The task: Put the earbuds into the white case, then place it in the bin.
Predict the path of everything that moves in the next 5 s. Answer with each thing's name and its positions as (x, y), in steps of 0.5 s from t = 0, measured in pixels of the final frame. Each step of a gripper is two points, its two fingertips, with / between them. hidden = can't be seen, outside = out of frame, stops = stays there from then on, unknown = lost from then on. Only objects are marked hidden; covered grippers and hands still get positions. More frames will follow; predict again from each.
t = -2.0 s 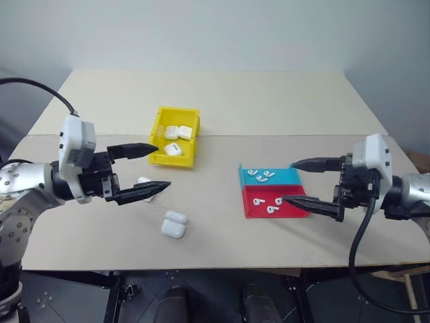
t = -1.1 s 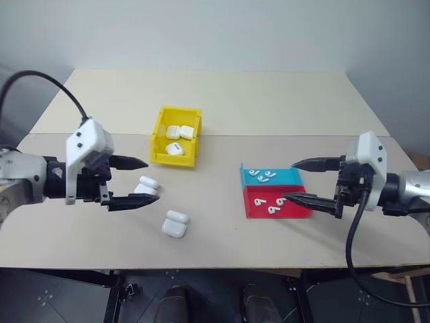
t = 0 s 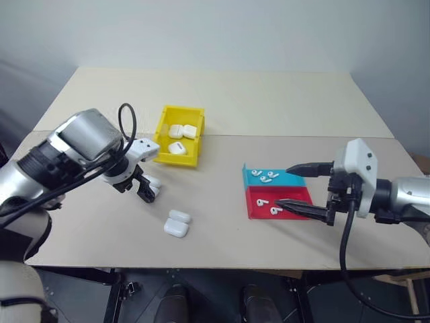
white earbud charging case: (146, 188) (146, 188) (146, 188) (149, 188) (146, 174) (152, 155) (185, 161) (195, 177) (204, 190) stops
left gripper: (138, 182)/(153, 201) (138, 182)/(157, 198) (139, 184)/(163, 197) (139, 185)/(160, 200) (138, 171)/(157, 185) (147, 149)/(166, 169) (186, 149)/(200, 184) (196, 163)/(207, 202) (207, 174)/(216, 215) stops
right gripper: (286, 171)/(274, 202) (288, 169)/(277, 201) (290, 167)/(279, 199) (290, 168)/(279, 199) (290, 170)/(279, 201) (290, 169)/(280, 200) (289, 170)/(280, 200) (280, 187)/(276, 207) (275, 196)/(271, 213) (272, 200)/(269, 214) (270, 207)/(269, 213)

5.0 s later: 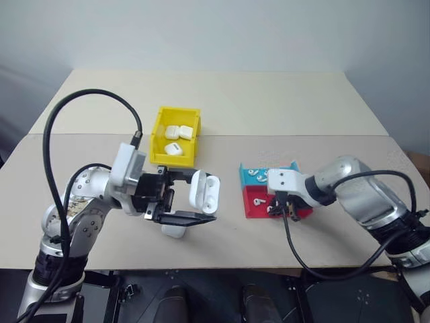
white earbud charging case: (205, 193) (224, 174) (245, 169) (244, 160) (242, 159) (242, 159) (237, 156) (226, 153) stops
white earbud: (273, 210) (273, 148) (265, 124) (250, 141) (246, 143) (247, 147) (242, 148) (232, 145) stops
left gripper: (208, 177)/(216, 218) (227, 160)/(236, 199) (246, 157)/(255, 193) (246, 151)/(255, 185) (244, 150)/(253, 184) (243, 150)/(252, 184) (238, 147)/(248, 180) (227, 143)/(238, 177) stops
right gripper: (270, 207)/(269, 213) (273, 143)/(268, 151) (264, 116)/(259, 125) (248, 134)/(242, 143) (244, 136)/(238, 146) (244, 136)/(238, 150) (260, 122)/(251, 144) (273, 135)/(267, 155) (263, 155)/(263, 170) (259, 163)/(261, 177) (255, 171)/(259, 182)

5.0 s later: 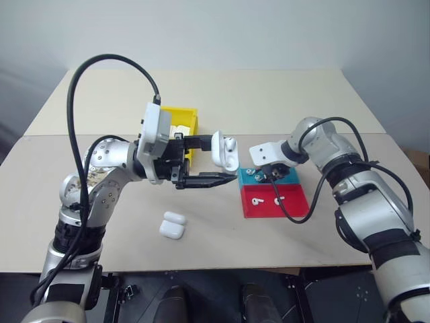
white earbud charging case: (225, 152) (224, 153) (227, 148) (241, 140) (245, 144) (243, 143) (245, 143) (259, 155) (243, 147) (210, 130) (177, 112)
white earbud: (230, 144) (229, 145) (232, 141) (247, 133) (250, 137) (248, 135) (250, 136) (263, 148) (245, 142) (209, 126) (173, 110)
white earbud: (261, 179) (259, 178) (271, 141) (271, 114) (253, 143) (249, 149) (251, 149) (264, 160) hidden hidden hidden
left gripper: (226, 142)/(237, 177) (226, 143)/(236, 177) (228, 139)/(239, 172) (243, 132)/(253, 164) (246, 136)/(257, 168) (244, 135)/(255, 168) (246, 136)/(257, 167) (259, 147)/(269, 175) (241, 141)/(254, 163) (204, 127)/(223, 141) (167, 112)/(191, 118)
right gripper: (255, 171)/(259, 182) (255, 175)/(257, 182) (271, 137)/(268, 144) (271, 108)/(266, 117) (253, 137)/(247, 147) (248, 139)/(242, 159) (263, 142)/(260, 154) (249, 125)/(248, 130) (246, 138)/(245, 141) (256, 145)/(255, 148) (265, 152)/(264, 155)

